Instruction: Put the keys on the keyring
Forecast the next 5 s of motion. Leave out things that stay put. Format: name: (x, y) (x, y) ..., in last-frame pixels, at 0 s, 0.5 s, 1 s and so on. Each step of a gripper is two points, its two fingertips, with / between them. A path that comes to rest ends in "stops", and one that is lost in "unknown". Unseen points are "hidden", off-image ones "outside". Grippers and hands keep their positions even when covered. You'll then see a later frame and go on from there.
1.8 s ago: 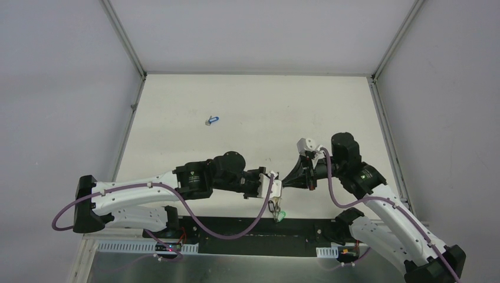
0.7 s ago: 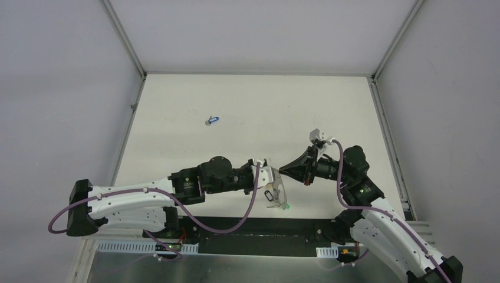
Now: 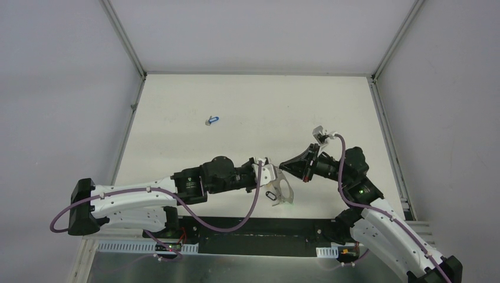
robot's left gripper: (274, 173)/(274, 173) (274, 172)/(274, 172) (273, 175)/(273, 175) (271, 173)/(271, 173) (270, 173)/(270, 173) (270, 173)/(270, 173) (269, 174)/(269, 174) (268, 175)/(268, 175) (267, 175)/(267, 175) (263, 174)/(264, 176) (259, 169)/(263, 179)
robot's right gripper: (280, 164)/(280, 164) (281, 158)/(281, 158) (282, 154)/(283, 154) (277, 177)/(283, 165) (276, 186)/(278, 174) (273, 181)/(274, 174) (268, 179)/(268, 177) (267, 174)/(267, 174) (267, 171)/(267, 171) stops

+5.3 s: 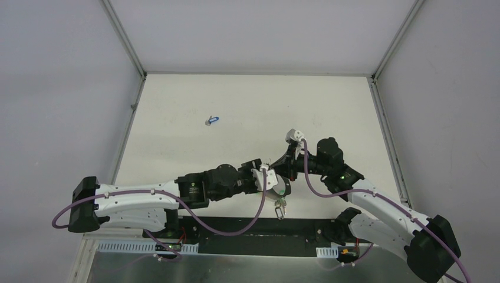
metal keyring with tagged keys: (278, 190) (277, 191) (277, 191) (277, 190) (272, 190) (266, 191) stops
robot's left gripper: (265, 165)/(268, 175) (269, 162)/(272, 172) (268, 165)/(269, 170) (267, 168)/(267, 168) (262, 169)/(262, 169) (262, 176)/(262, 176) (264, 179)/(264, 179) (264, 179)/(264, 179) (262, 168)/(265, 177) (253, 170)/(256, 178) (259, 176)/(261, 182)
robot's right gripper: (267, 168)/(267, 168) (267, 169)/(267, 169) (267, 169)/(267, 169) (267, 170)/(267, 170) (268, 173)/(270, 162) (270, 181)/(270, 173) (267, 181)/(266, 176) (264, 180)/(264, 180) stops

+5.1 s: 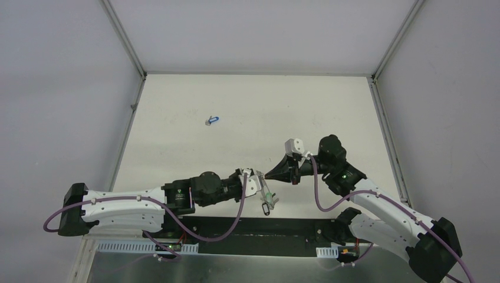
metal keyring with tagged keys: (266, 192) (266, 192) (266, 192) (265, 194) (262, 194) (257, 192) (253, 191) (254, 191) (255, 191) (261, 181) (262, 182)
robot's left gripper: (260, 176)/(262, 182) (261, 176)/(262, 180) (262, 173)/(263, 176) (262, 174)/(262, 174) (260, 174)/(260, 174) (257, 172)/(257, 172) (254, 170)/(254, 170) (255, 171)/(255, 171) (257, 162)/(260, 175) (251, 150)/(259, 162) (256, 160)/(258, 169)
robot's right gripper: (264, 177)/(264, 177) (264, 177)/(264, 177) (264, 177)/(264, 177) (265, 178)/(264, 175) (266, 179)/(266, 165) (262, 171)/(262, 161) (257, 172)/(256, 165) (253, 173)/(253, 173) (255, 173)/(255, 173) (264, 163)/(264, 163) (266, 164)/(266, 164)

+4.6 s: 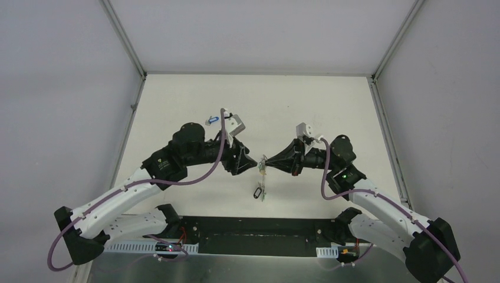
metal keyring with tagged keys: (262, 179) (263, 182) (263, 183) (264, 183) (260, 180) (256, 179) (251, 182) (248, 187) (249, 188) (252, 187) (253, 187)
robot's left gripper: (250, 150)/(257, 161) (257, 159)/(258, 169) (261, 163)/(261, 169) (265, 166)/(265, 167) (262, 165)/(262, 165) (255, 167)/(255, 167) (252, 168)/(252, 168) (247, 171)/(247, 171) (249, 171)/(249, 171) (249, 168)/(251, 175) (242, 167)/(245, 179)
robot's right gripper: (265, 162)/(265, 162) (266, 164)/(266, 164) (265, 164)/(265, 164) (265, 165)/(265, 165) (266, 169)/(265, 157) (267, 170)/(267, 154) (259, 168)/(259, 160) (253, 169)/(253, 164) (251, 169)/(250, 166) (251, 170)/(251, 170) (253, 170)/(253, 170)

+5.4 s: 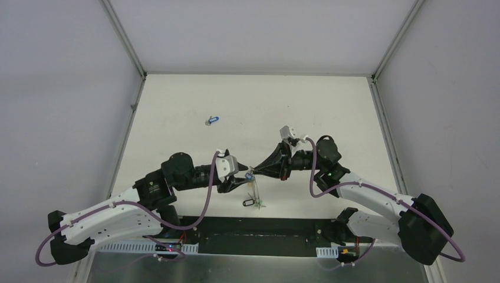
metal keyring with tagged keys: (254, 188) (254, 188) (257, 187) (260, 187) (258, 188) (254, 191) (253, 192) (254, 191) (251, 190) (244, 186) (244, 192)

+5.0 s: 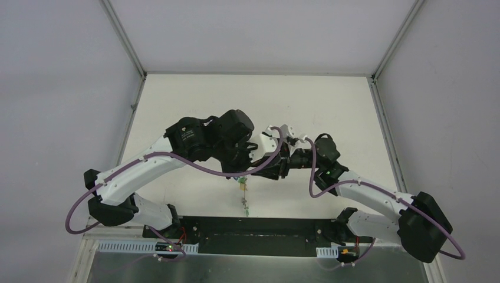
robot's left gripper: (244, 174)/(244, 174) (241, 176)/(241, 176) (242, 176)/(242, 176) (235, 165)/(238, 177) (235, 174)/(238, 184) (241, 178)/(242, 179) (244, 182)/(244, 182) (245, 180)/(246, 184) (243, 175)/(244, 180) (244, 174)/(246, 180) (240, 173)/(242, 179)
robot's right gripper: (251, 172)/(250, 166) (245, 179)/(244, 172) stops

